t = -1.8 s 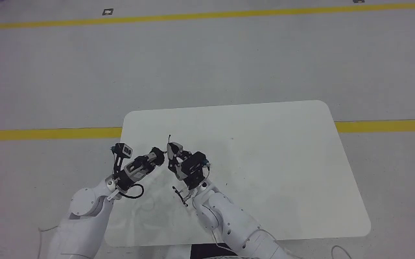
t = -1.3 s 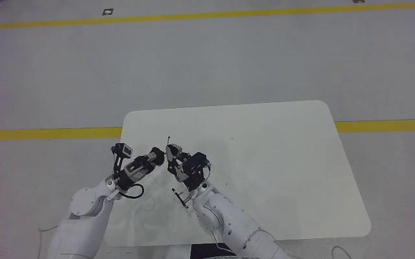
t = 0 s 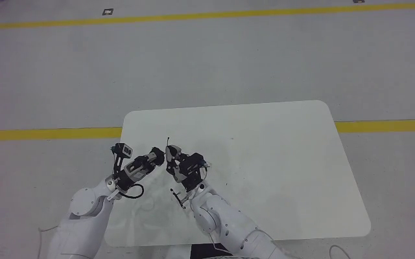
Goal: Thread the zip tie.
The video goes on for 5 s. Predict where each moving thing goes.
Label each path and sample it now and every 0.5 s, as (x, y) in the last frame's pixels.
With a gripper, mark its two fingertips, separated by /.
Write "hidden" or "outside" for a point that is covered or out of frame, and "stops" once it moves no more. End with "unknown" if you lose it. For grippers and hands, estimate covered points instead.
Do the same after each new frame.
black zip tie: (167, 146) (167, 146) (165, 145) (162, 143) (156, 139) (152, 133) stops
black zip tie: (157, 155) (157, 154) (157, 154) (155, 154) (151, 150) (148, 145) stops
robot's left gripper: (160, 150)/(160, 150) (160, 150)/(160, 150) (160, 150)/(160, 150) (158, 151)/(158, 151) (155, 147)/(155, 147) (153, 142)/(152, 142) stops
robot's right gripper: (164, 146)/(165, 146) (154, 154)/(178, 140) (166, 153)/(202, 136) (174, 150)/(210, 135) (171, 156)/(207, 139) (169, 157)/(205, 139) (160, 155)/(194, 136) (159, 151)/(177, 139) (158, 151)/(174, 140) (157, 148)/(167, 141) (156, 147)/(164, 142)

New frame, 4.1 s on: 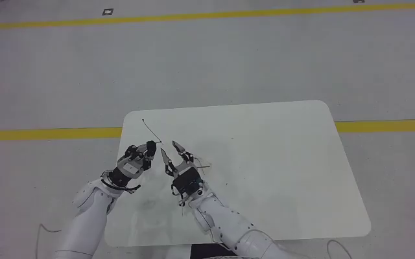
black zip tie: (152, 132) (152, 132) (152, 132) (152, 132) (154, 132) (160, 130) (160, 138) (162, 142) (166, 145) (169, 148) (170, 148)
robot's right gripper: (158, 149)/(172, 140) (157, 148)/(166, 141) (156, 147)/(164, 142) (156, 146)/(161, 142) (156, 145)/(160, 142) (158, 144)/(159, 144) (163, 146)/(163, 146) (174, 147)/(175, 147) (180, 148)/(180, 147) (183, 152)/(211, 139) (193, 142)/(227, 128)

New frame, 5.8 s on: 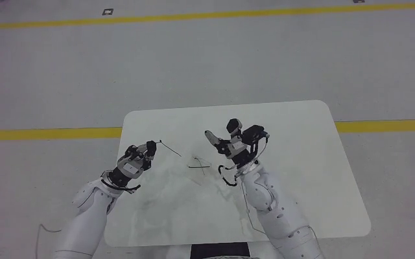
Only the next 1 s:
robot's right gripper: (203, 134)/(230, 121) (226, 125)/(249, 119) (224, 126)/(246, 120)

